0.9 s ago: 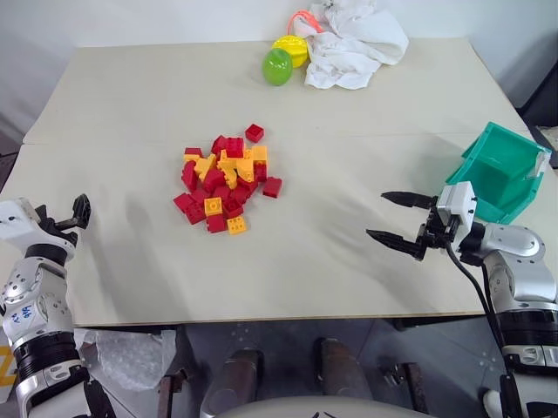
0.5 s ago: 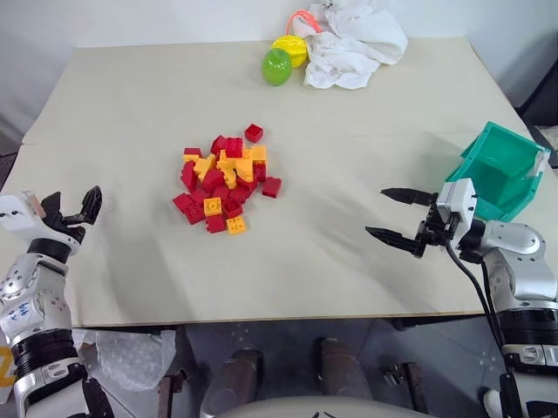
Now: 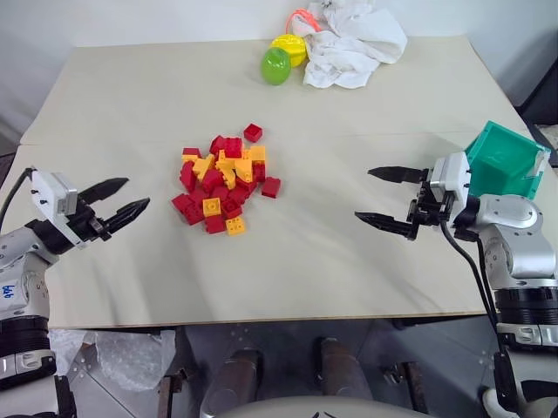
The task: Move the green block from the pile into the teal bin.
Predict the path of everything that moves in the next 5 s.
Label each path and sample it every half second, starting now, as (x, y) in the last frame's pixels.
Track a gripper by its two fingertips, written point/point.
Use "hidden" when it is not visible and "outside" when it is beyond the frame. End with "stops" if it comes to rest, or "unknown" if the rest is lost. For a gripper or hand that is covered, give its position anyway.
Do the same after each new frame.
green block: hidden hidden (239, 158) (239, 159) (236, 159) (233, 159) (240, 159) (235, 159) (229, 161) (222, 164) (210, 172)
red block: (233, 147) (235, 146) (260, 151) (340, 179) (351, 196) (352, 201) (360, 202) (356, 201) (351, 200) (345, 199) (344, 199)
yellow block: (243, 170) (246, 169) (250, 178) (271, 220) (275, 223) (274, 224) (280, 224) (276, 224) (273, 225) (268, 225) (267, 225)
pile of red and yellow blocks: (223, 182) (226, 181) (226, 181) (227, 180) (225, 181) (221, 181) (228, 180) (224, 180) (219, 181) (214, 183) (210, 185)
left gripper: (129, 179)/(150, 199) (186, 163)/(188, 167) (232, 159)/(235, 162) (251, 172)/(255, 176) (227, 152)/(233, 159) (174, 163)/(194, 180) (197, 144)/(221, 164) (224, 141)/(248, 163) (226, 147)/(245, 164) (221, 154)/(234, 165) (204, 161)/(215, 169)
right gripper: (367, 172)/(354, 212) (351, 167)/(338, 208) (352, 170)/(336, 209) (353, 165)/(335, 205) (352, 165)/(334, 205) (353, 164)/(335, 203) (348, 159)/(331, 198) (355, 167)/(334, 204) stops

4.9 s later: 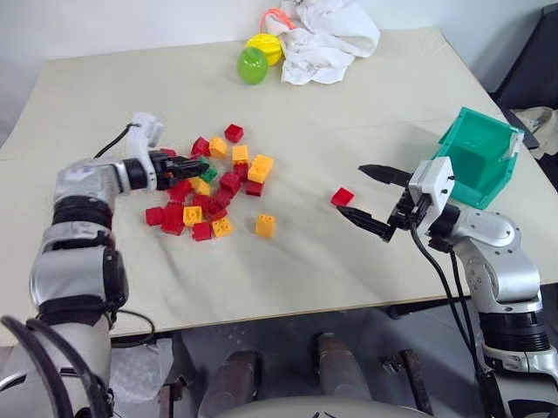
green block: (205, 171) (233, 178) (279, 199) (330, 218) (339, 209) (339, 210) (338, 209) (415, 171) (493, 133) (489, 172) (493, 183)
red block: (343, 199) (351, 200) (356, 201) stops
yellow block: (265, 226) (273, 224) (277, 224) stops
pile of red and yellow blocks: (208, 185) (215, 183) (218, 182) (218, 182) (219, 182) (220, 182) (219, 181) (221, 181) (223, 181) (216, 183) (219, 182)
left gripper: (199, 160)/(210, 166) (225, 165)/(235, 179) (274, 180)/(282, 202) (306, 187)/(314, 216) (248, 176)/(258, 209) (201, 188)/(214, 225) (204, 198)/(217, 239) (248, 191)/(259, 233) (291, 185)/(301, 226) (282, 172)/(293, 211) (198, 190)/(216, 221)
right gripper: (357, 167)/(336, 206) (358, 163)/(336, 202) (375, 166)/(352, 203) (406, 179)/(380, 214) (416, 194)/(389, 228) (393, 200)/(369, 233) (337, 192)/(321, 222) (415, 156)/(396, 180) (493, 119)/(471, 138) (500, 115)/(456, 140) (399, 168)/(378, 201)

